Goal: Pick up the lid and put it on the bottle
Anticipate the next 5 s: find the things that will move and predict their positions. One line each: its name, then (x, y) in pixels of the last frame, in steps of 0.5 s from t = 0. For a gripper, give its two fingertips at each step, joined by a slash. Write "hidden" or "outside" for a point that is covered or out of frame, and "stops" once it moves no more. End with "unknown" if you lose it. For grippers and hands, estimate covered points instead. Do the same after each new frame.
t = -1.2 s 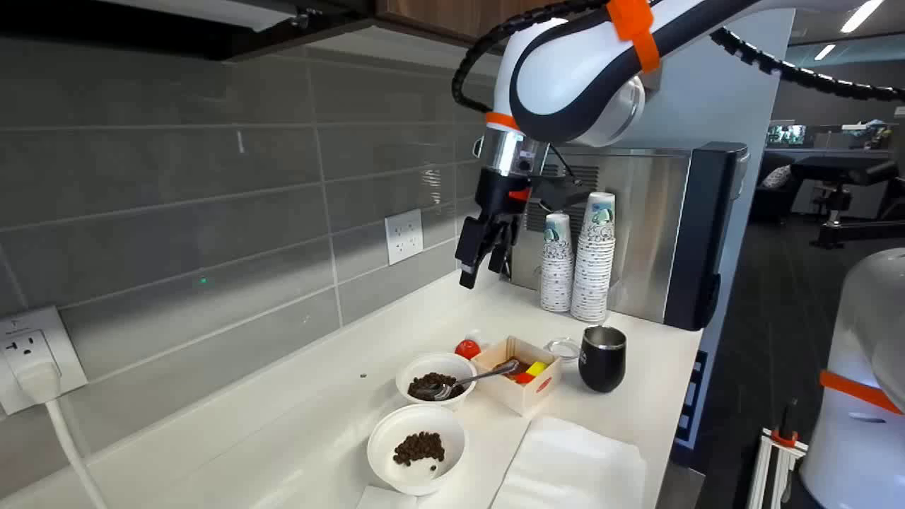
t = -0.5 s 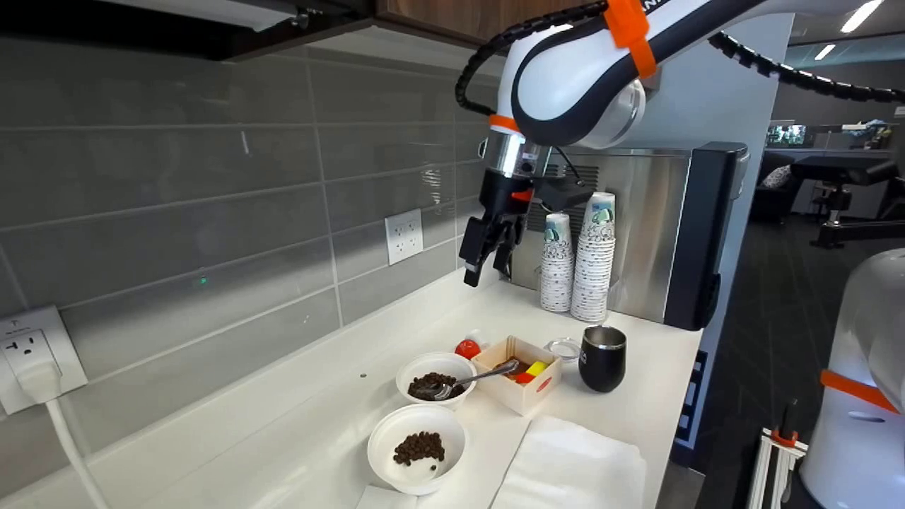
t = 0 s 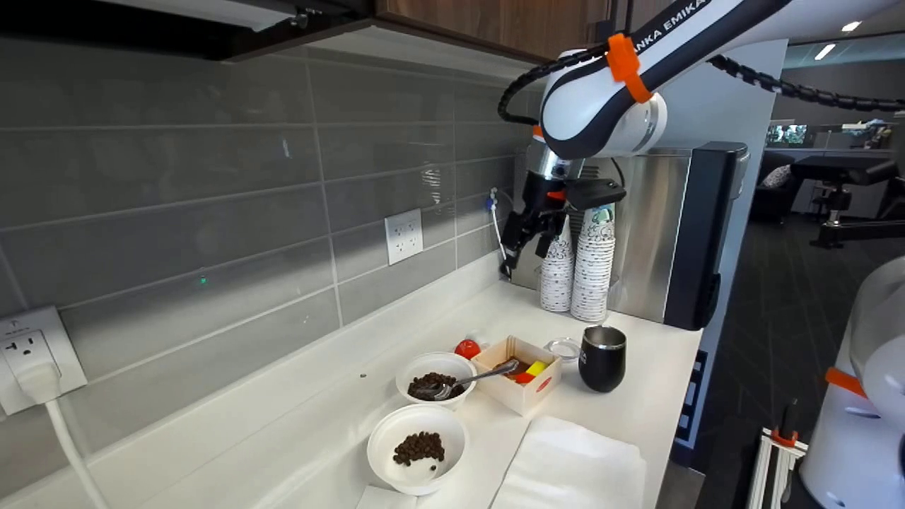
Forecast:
clear plastic lid: (563, 349) (563, 349) (563, 349) (563, 349) (563, 349) (563, 349) (563, 349) (563, 349) (563, 349) (564, 344) (568, 330)
gripper: (539, 257)/(512, 268) (572, 272)/(543, 280) (575, 300)/(546, 310) (577, 319)/(547, 329) (581, 330)/(551, 341) (581, 337)/(551, 348) (581, 342)/(550, 353) (578, 343)/(548, 354) (577, 346)/(549, 357) (576, 345)/(548, 354) (569, 320)/(541, 329)

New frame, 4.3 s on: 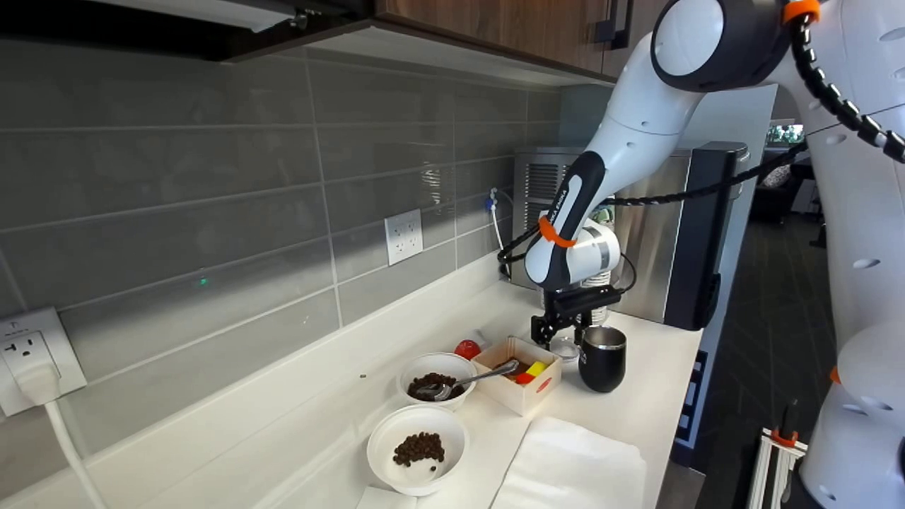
clear plastic lid: (563, 349) (566, 335) (570, 320) (579, 309) (606, 313) (614, 318) (615, 326) (612, 331) stops
gripper: (577, 346)/(548, 356) (571, 330)/(542, 339) (573, 308)/(544, 317) (591, 303)/(563, 313) (621, 307)/(593, 320) (625, 311)/(597, 324) (625, 321)/(597, 334) (623, 324)/(594, 338) stops

